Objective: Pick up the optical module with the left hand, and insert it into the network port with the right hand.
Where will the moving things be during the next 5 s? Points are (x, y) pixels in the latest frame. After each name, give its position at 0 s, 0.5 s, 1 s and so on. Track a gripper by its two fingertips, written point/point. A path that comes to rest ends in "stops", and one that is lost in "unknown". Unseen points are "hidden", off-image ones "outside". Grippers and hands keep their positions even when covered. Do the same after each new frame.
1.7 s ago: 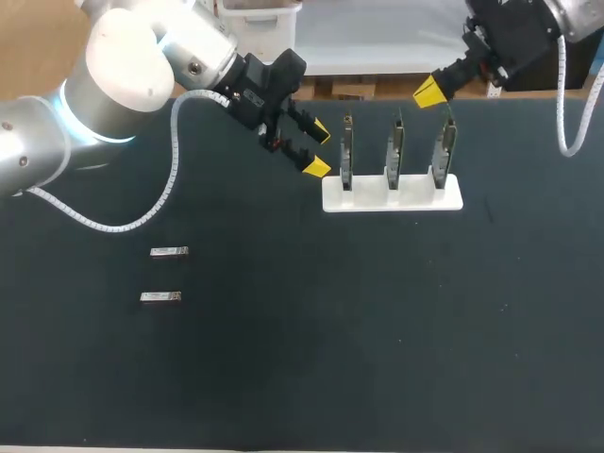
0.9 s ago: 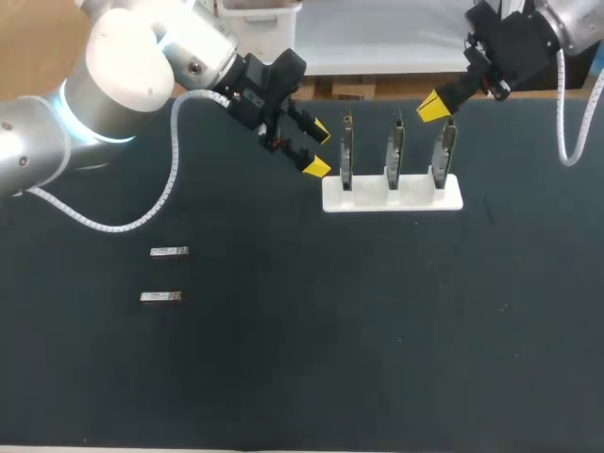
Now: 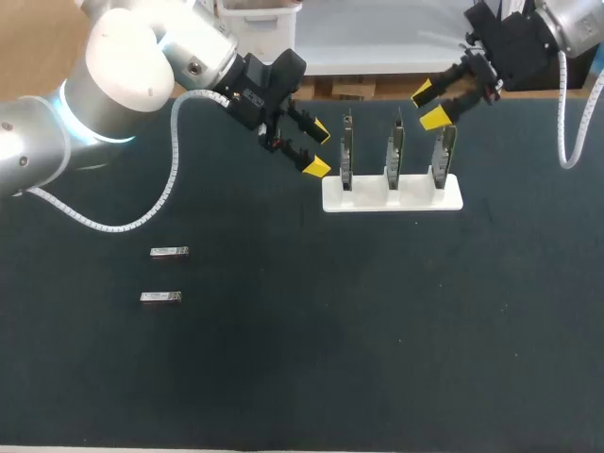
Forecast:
robot's left gripper: (325, 140)/(325, 171) (321, 137)/(320, 168) (270, 132)/(266, 169) (192, 154)/(190, 196) (155, 187)/(157, 236) (152, 216)/(151, 263) (157, 226)/(154, 270) (158, 238)/(153, 283) (159, 235)/(155, 279) (162, 237)/(157, 280) (161, 246)/(156, 276)

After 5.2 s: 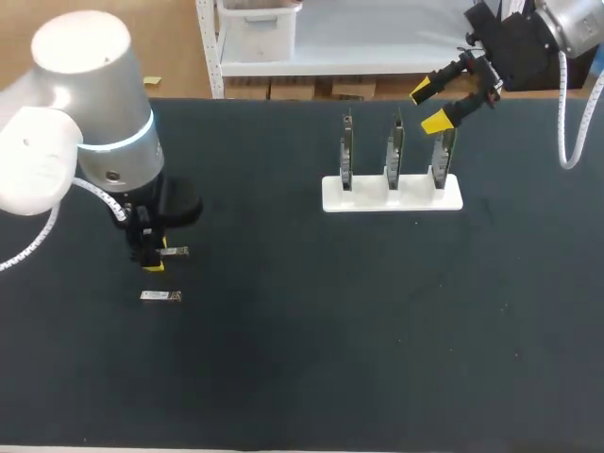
small silver optical module: (169, 252) (174, 249) (179, 217) (225, 152) (271, 87) (326, 60) (369, 61) (394, 69) (401, 79) (402, 85) (402, 89)
robot's left gripper: (159, 252)/(157, 270) (163, 252)/(162, 258) (168, 222)/(169, 228) (193, 149)/(195, 155) (262, 83)/(264, 88) (331, 69)/(332, 75) (378, 67)/(379, 73) (396, 79)/(397, 84) (403, 91)/(403, 97) (408, 95)/(409, 100) (404, 101)/(405, 106)

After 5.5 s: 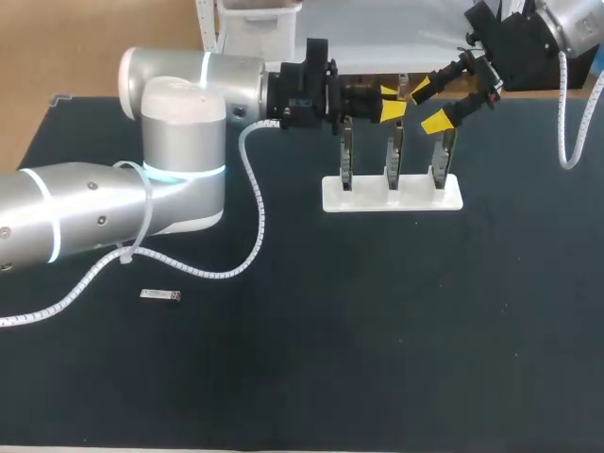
robot's right gripper: (425, 129)/(414, 102) (425, 129)/(414, 102) (425, 129)/(414, 102) (425, 129)/(414, 102) (425, 129)/(414, 102) (425, 129)/(414, 102) (424, 124)/(414, 97) (416, 104)/(405, 72) (403, 104)/(395, 73) stops

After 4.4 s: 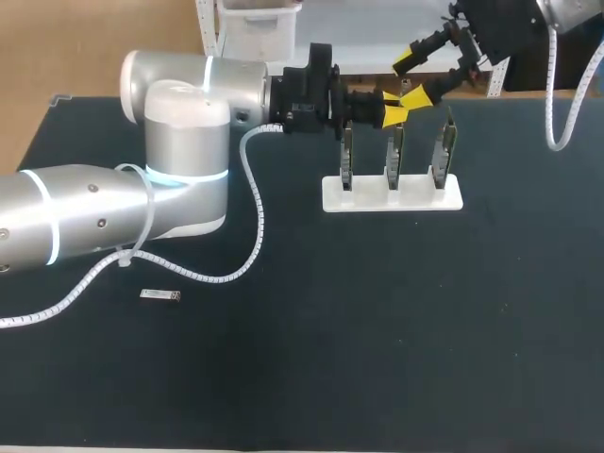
robot's left gripper: (405, 108)/(406, 113) (405, 108)/(406, 113) (405, 108)/(406, 113) (405, 106)/(406, 112) (399, 99)/(404, 130) (386, 103)/(392, 137) (386, 109)/(391, 143) (380, 113)/(383, 146) stops
robot's right gripper: (404, 105)/(396, 73) (405, 104)/(398, 73) (403, 95)/(400, 82) (403, 90)/(402, 85) (404, 87)/(402, 82) (406, 85)/(405, 80) (406, 85)/(405, 80) (405, 88)/(404, 83) stops

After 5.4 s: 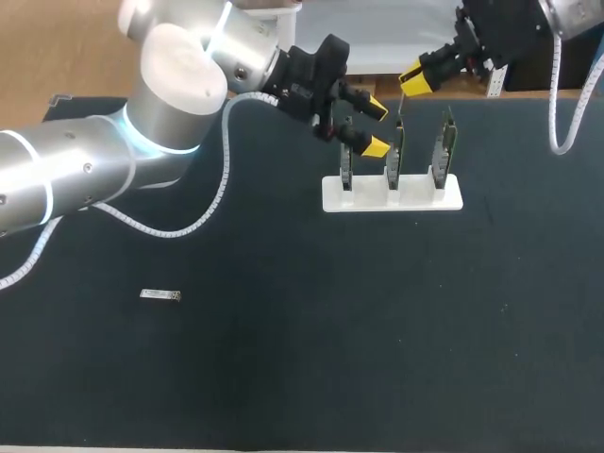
small silver optical module: (403, 98) (403, 98) (402, 102) (400, 106) (399, 108) (398, 107) (398, 106) (399, 109) (399, 113) stops
robot's right gripper: (405, 90)/(403, 85) (405, 90)/(404, 85) (404, 95)/(402, 90) (402, 99)/(401, 94) (400, 102)/(399, 97) (400, 101)/(399, 96) (399, 97)/(397, 91) (400, 103)/(398, 97) (399, 106)/(397, 101) (399, 110)/(397, 103) (411, 108)/(400, 78)

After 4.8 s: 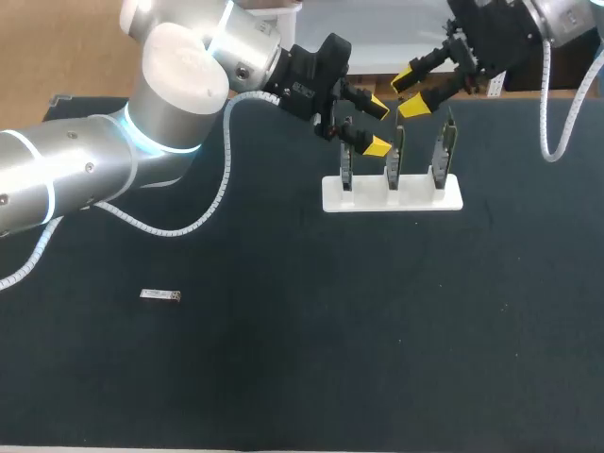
small silver optical module: (399, 116) (399, 116) (399, 116) (399, 116) (399, 117) (398, 124) (397, 131) stops
robot's right gripper: (402, 111)/(396, 90) (411, 95)/(399, 63) (402, 85)/(400, 78) (400, 90)/(400, 90) (398, 93)/(398, 93) (398, 109)/(398, 109) (395, 113)/(395, 113) (396, 114)/(396, 114) (403, 88)/(403, 87) (452, 89)/(452, 89) (474, 105)/(474, 105)

